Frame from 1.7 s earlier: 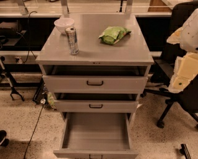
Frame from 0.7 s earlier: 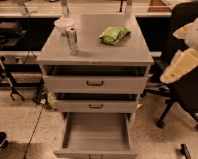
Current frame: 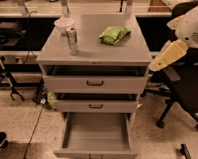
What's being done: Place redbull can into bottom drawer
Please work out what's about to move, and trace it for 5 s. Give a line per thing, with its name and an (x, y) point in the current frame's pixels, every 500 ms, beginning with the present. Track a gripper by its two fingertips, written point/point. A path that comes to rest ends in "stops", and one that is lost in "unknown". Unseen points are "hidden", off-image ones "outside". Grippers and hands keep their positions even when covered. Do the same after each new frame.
silver Red Bull can: (72, 41) (72, 41) (72, 41) (72, 41) (72, 41) (72, 41) (72, 41) (72, 41) (69, 41) (68, 41) (71, 38)
robot gripper with yellow fingers: (151, 68)/(167, 25) (130, 70)/(148, 32) (111, 68)/(128, 35) (93, 61)/(109, 33) (82, 56)/(99, 29) (74, 51)/(93, 26) (66, 47)/(84, 24) (57, 46)/(71, 28) (54, 43)/(63, 32) (56, 39)/(61, 34) (61, 35)/(66, 30)

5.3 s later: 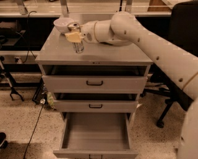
silver Red Bull can: (76, 38) (84, 46) (91, 59) (91, 65) (91, 71) (90, 85) (89, 98) (86, 107) (81, 114) (78, 117) (77, 116)
robot gripper with yellow fingers: (66, 35)/(70, 30) (73, 44)/(77, 38) (80, 58)/(84, 50) (80, 64)/(84, 56) (80, 70)/(84, 63) (79, 84)/(83, 77) (79, 98)/(83, 90) (76, 106)/(80, 99) (73, 113)/(77, 106) (70, 116)/(74, 109) (69, 116)/(73, 109)

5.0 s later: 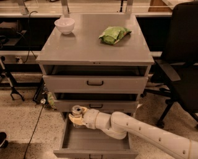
silver Red Bull can: (77, 116) (76, 117) (75, 117) (74, 118) (75, 121) (77, 124) (79, 124) (82, 123) (83, 122) (83, 123) (84, 125)
robot gripper with yellow fingers: (69, 116)/(73, 109) (69, 116)/(73, 109) (68, 116)/(72, 110) (67, 119)/(71, 112) (69, 122)/(72, 116) (71, 125)/(74, 119) (73, 125)/(76, 119) (76, 125)/(79, 118) (77, 124)/(80, 118) (77, 125)/(80, 119) (78, 128)/(81, 121)

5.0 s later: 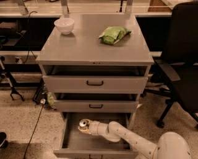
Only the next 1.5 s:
silver Red Bull can: (84, 125) (85, 127) (87, 128) (88, 131)
robot gripper with yellow fingers: (78, 128)/(81, 121) (79, 129)/(82, 123) (81, 130)/(84, 124) (82, 134)/(86, 126)

